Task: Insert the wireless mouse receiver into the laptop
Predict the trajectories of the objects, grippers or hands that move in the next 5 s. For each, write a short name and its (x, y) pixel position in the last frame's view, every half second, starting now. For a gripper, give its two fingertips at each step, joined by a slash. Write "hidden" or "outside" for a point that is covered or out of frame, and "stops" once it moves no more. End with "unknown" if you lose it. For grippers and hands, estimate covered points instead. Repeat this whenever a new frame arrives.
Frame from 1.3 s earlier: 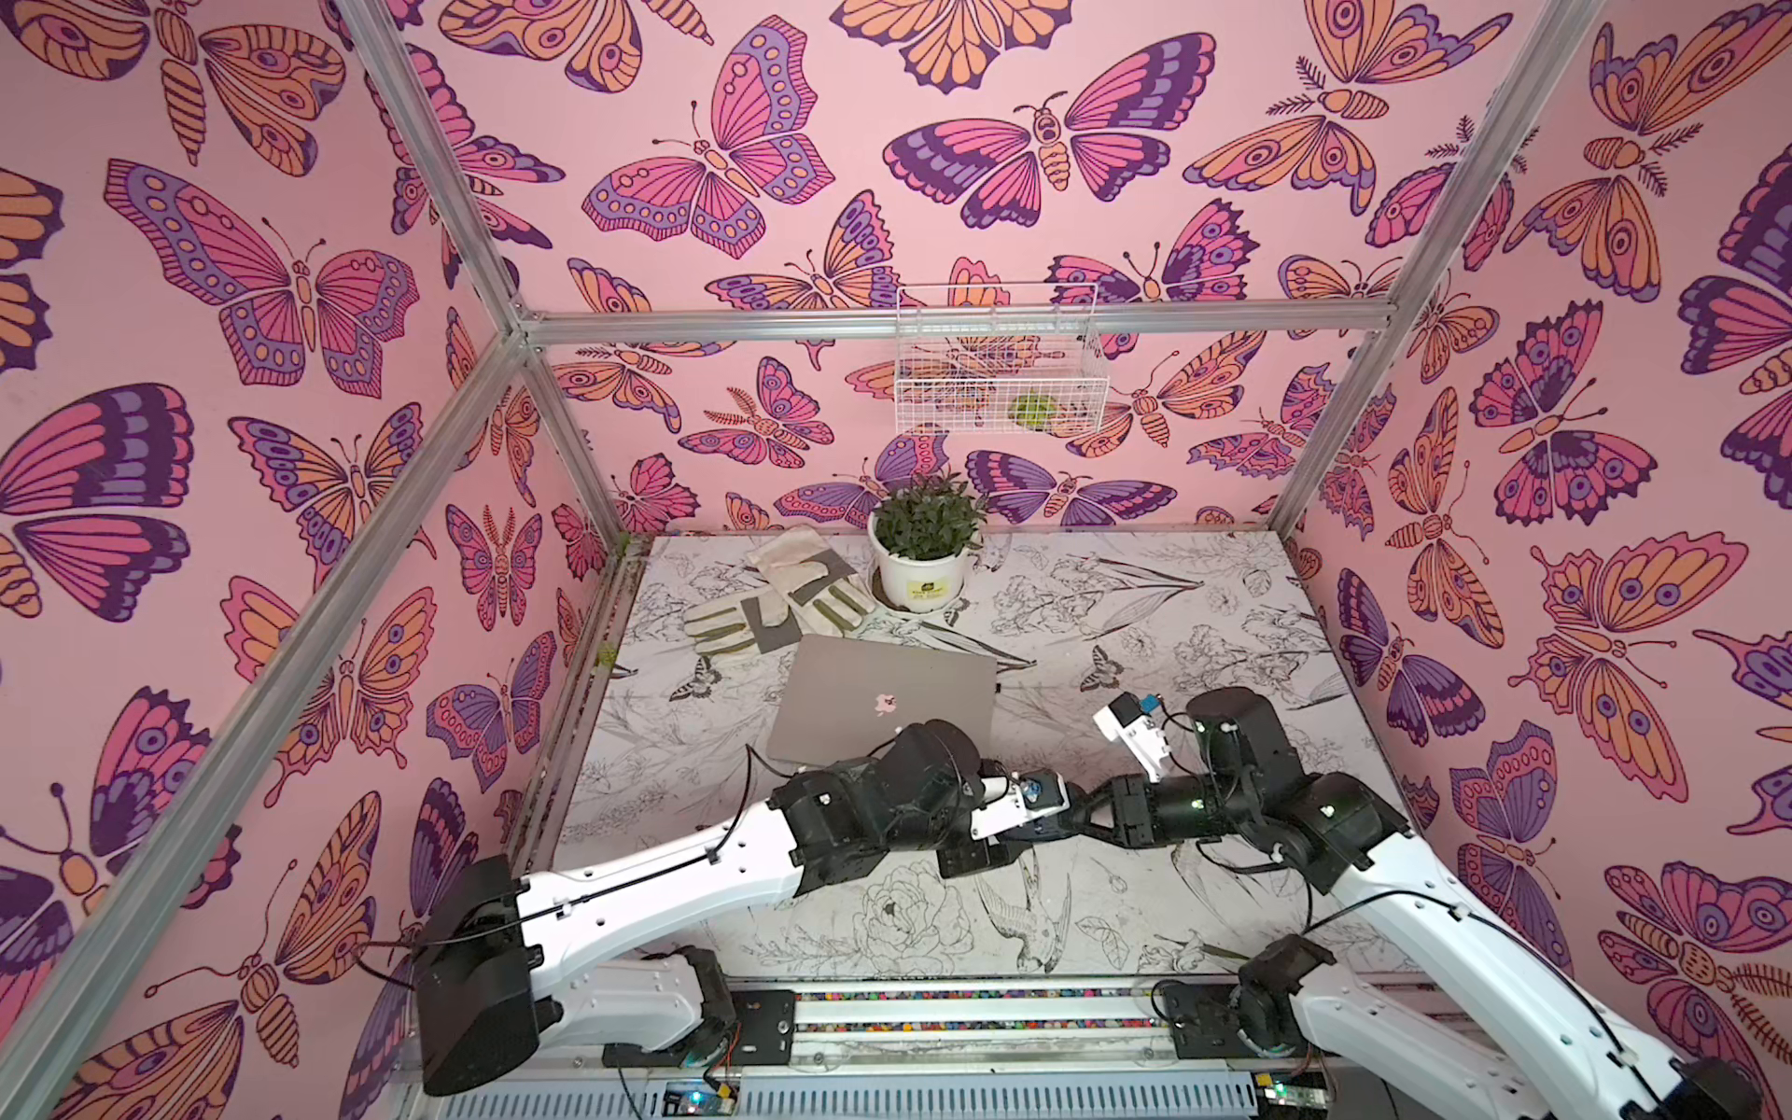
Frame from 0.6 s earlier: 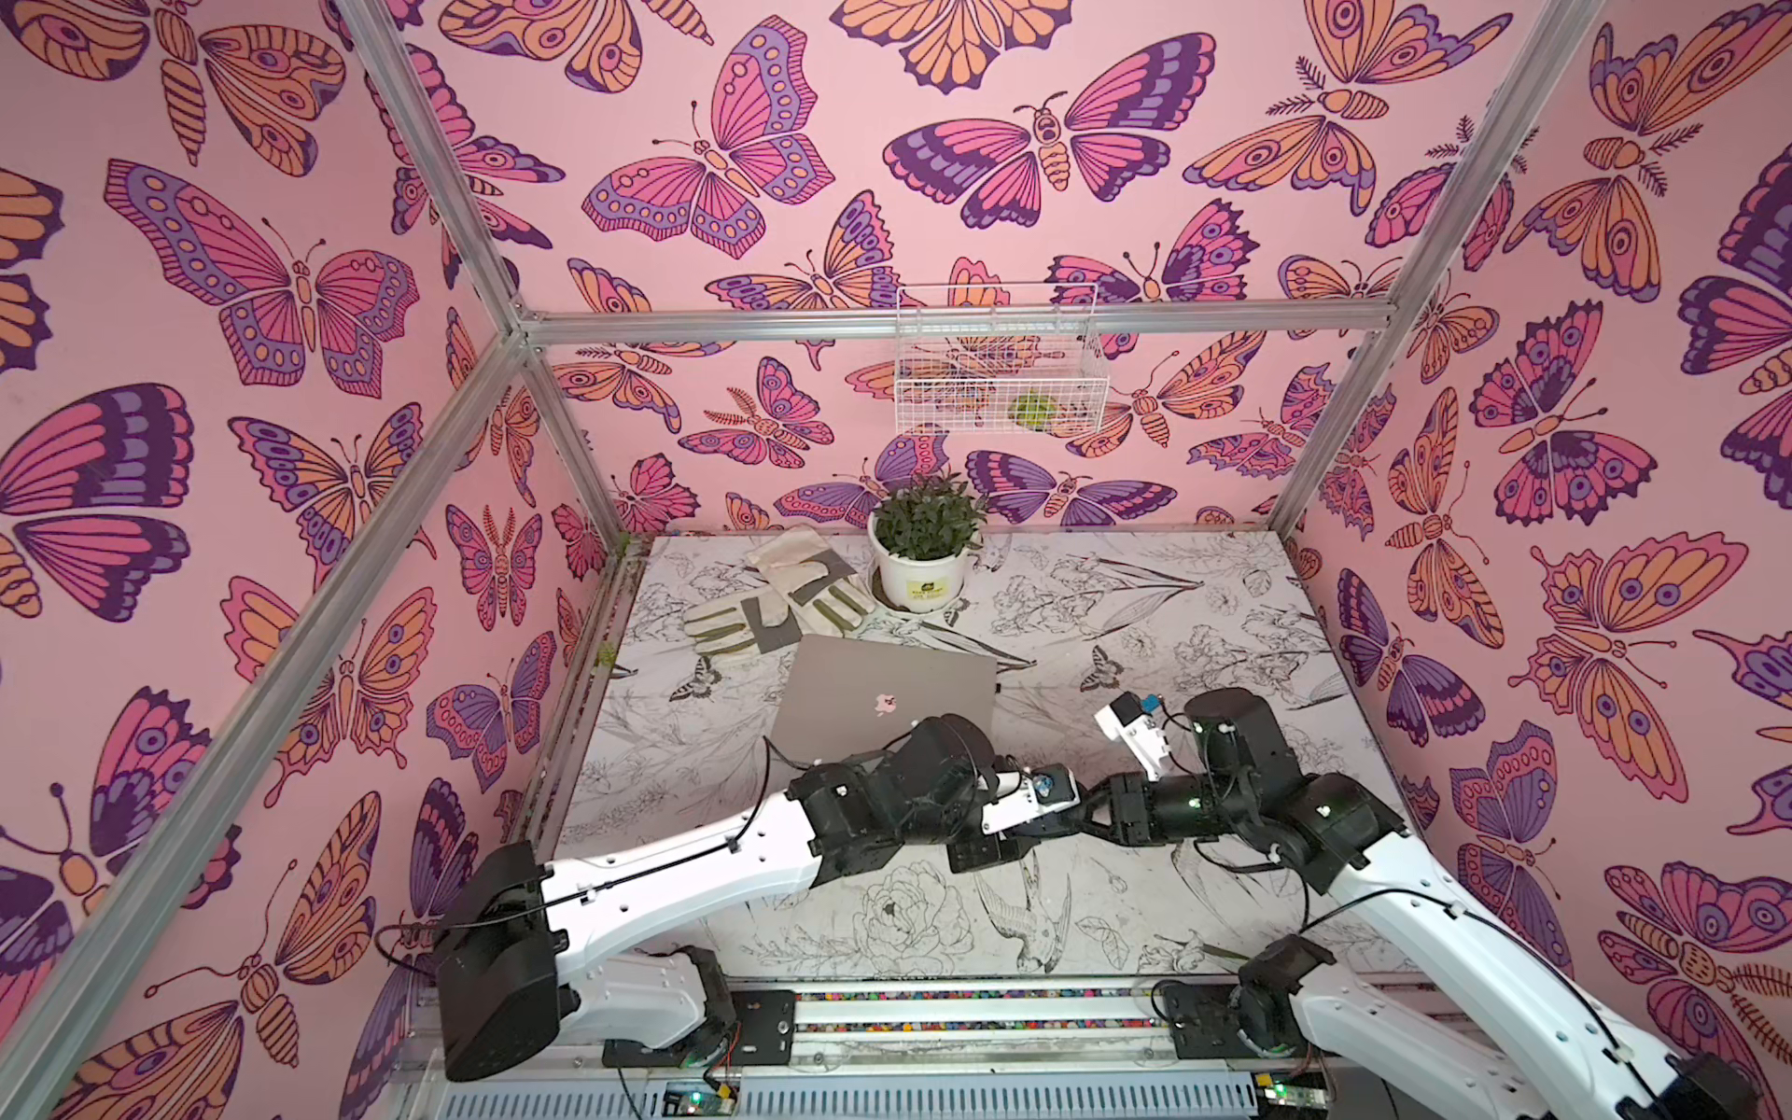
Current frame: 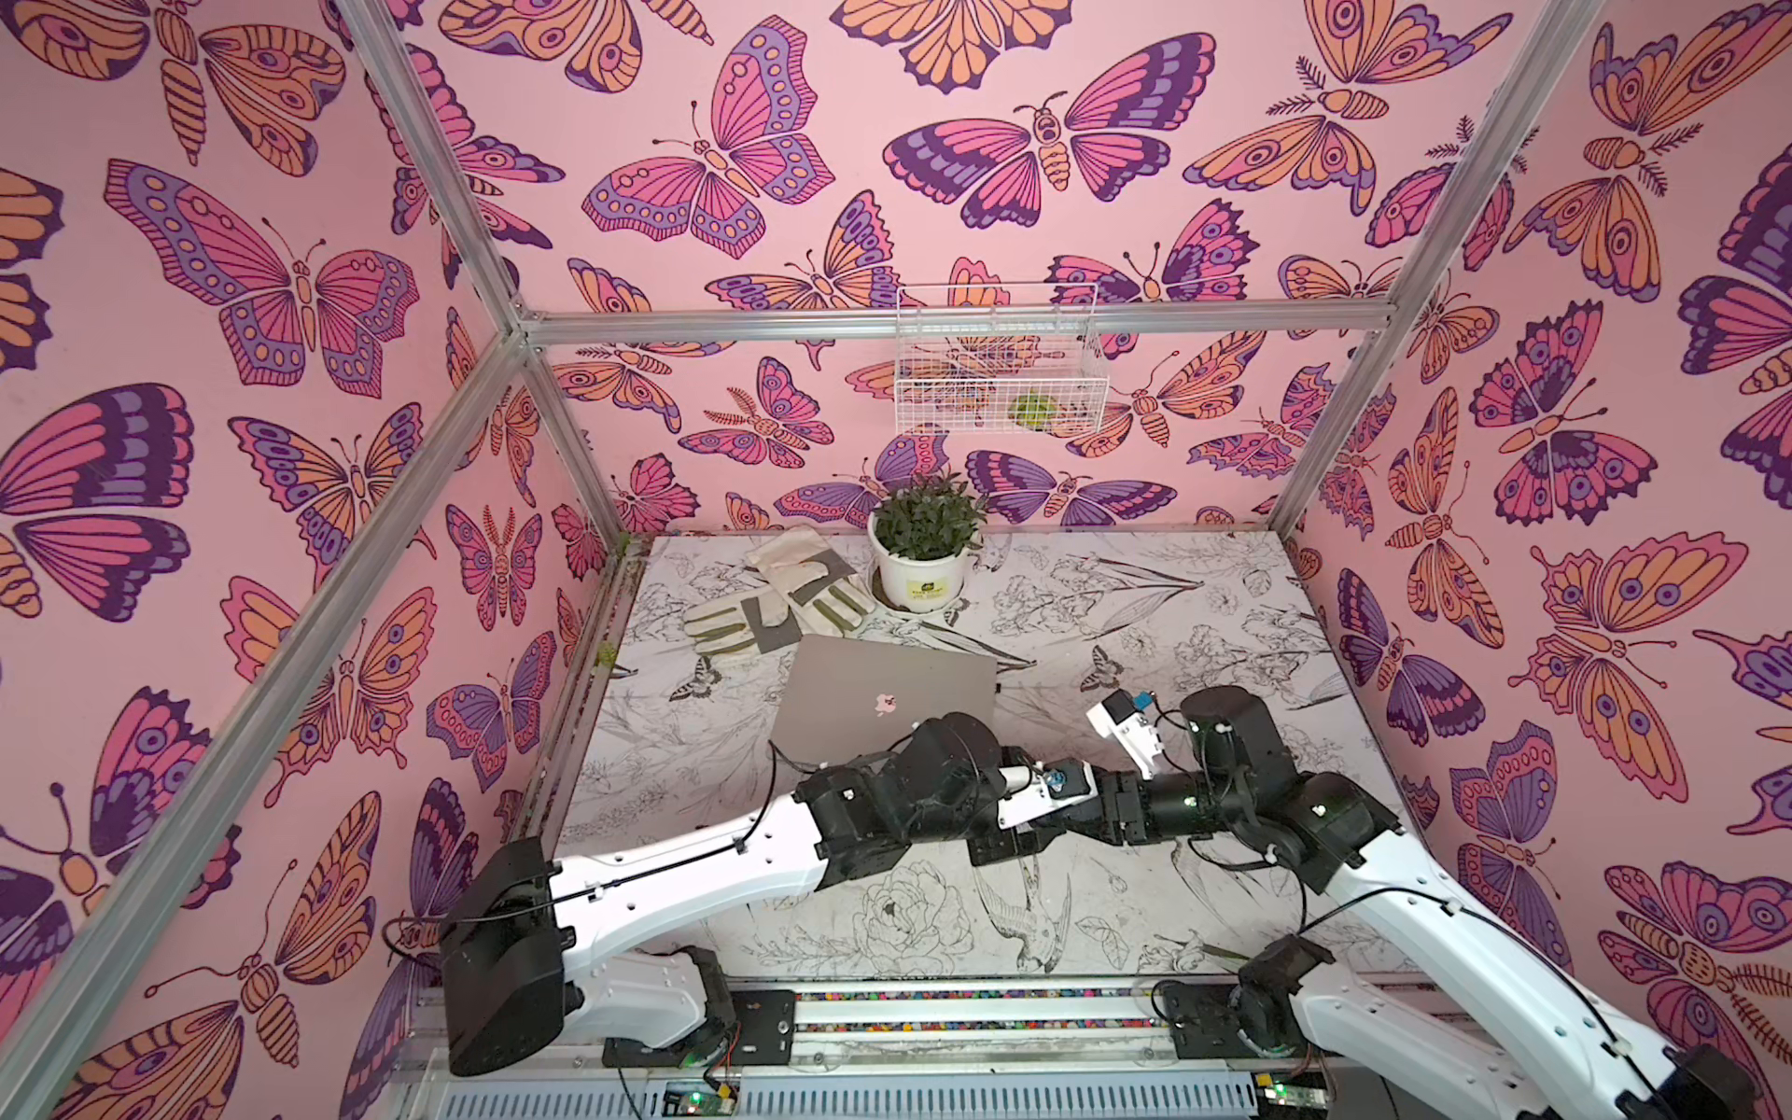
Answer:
robot's left gripper: (1050, 779)/(1063, 831) (1042, 776)/(1055, 828) (1035, 779)/(1050, 831) (1034, 778)/(1048, 830) (1034, 775)/(1050, 826) (1035, 774)/(1051, 826) (1038, 771)/(1054, 822) (1038, 767)/(1056, 820) (951, 711)/(1005, 785) (851, 700)/(921, 743) (820, 710)/(893, 748)
robot's right gripper: (1049, 815)/(1069, 815) (1080, 799)/(1104, 796) (1102, 781)/(1126, 786) (1093, 784)/(1114, 790) (1091, 777)/(1115, 784) (1079, 772)/(1099, 779) (1072, 772)/(1081, 778) (1072, 771)/(1077, 775) (1089, 740)/(1108, 740) (1060, 777)/(1075, 757) (1047, 805)/(1054, 785)

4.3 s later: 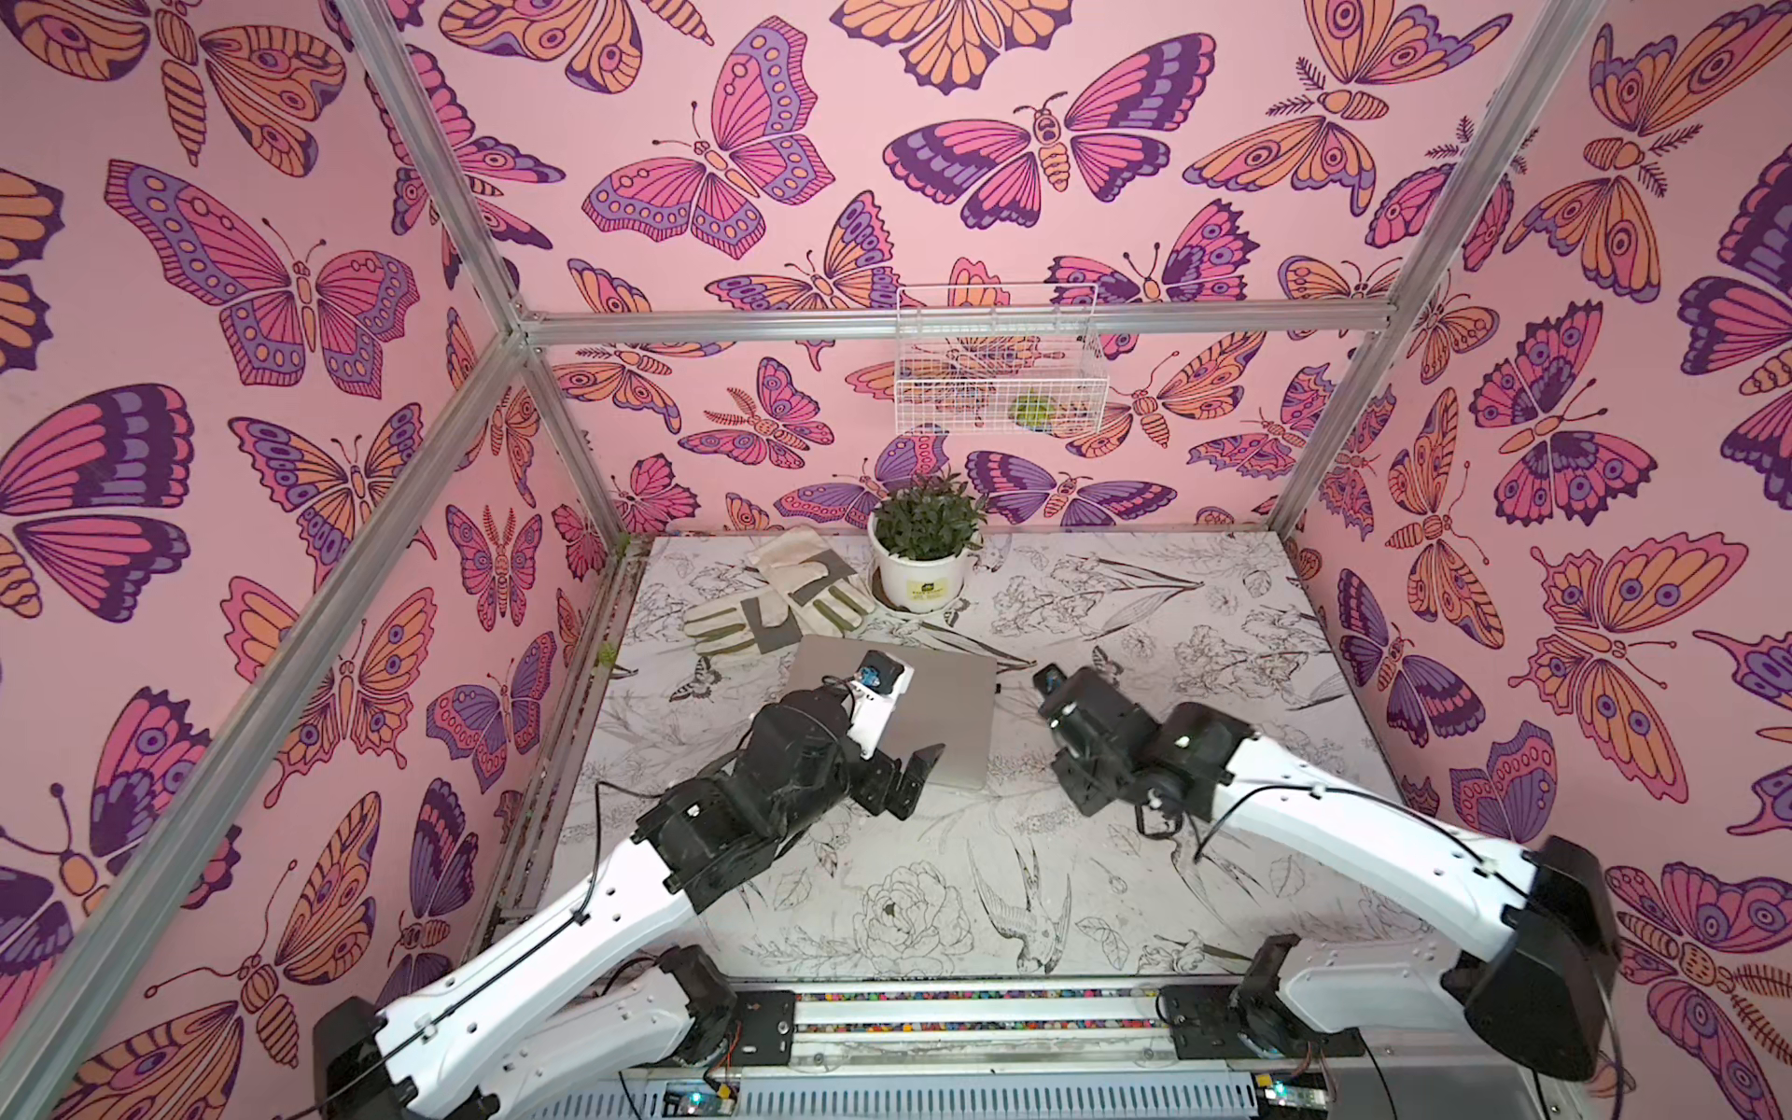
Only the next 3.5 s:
robot's left gripper: (875, 702)/(942, 749) (825, 707)/(897, 746) (819, 710)/(892, 746) (812, 704)/(886, 740) (784, 689)/(862, 719) (670, 701)/(746, 689) (690, 709)/(758, 701) (697, 688)/(765, 684)
robot's right gripper: (1072, 765)/(1093, 751) (1052, 789)/(1061, 769) (1043, 819)/(1052, 792) (1033, 843)/(1044, 800) (1000, 897)/(1025, 839) (1191, 669)/(1251, 676) (1184, 701)/(1238, 707) (1164, 674)/(1232, 678)

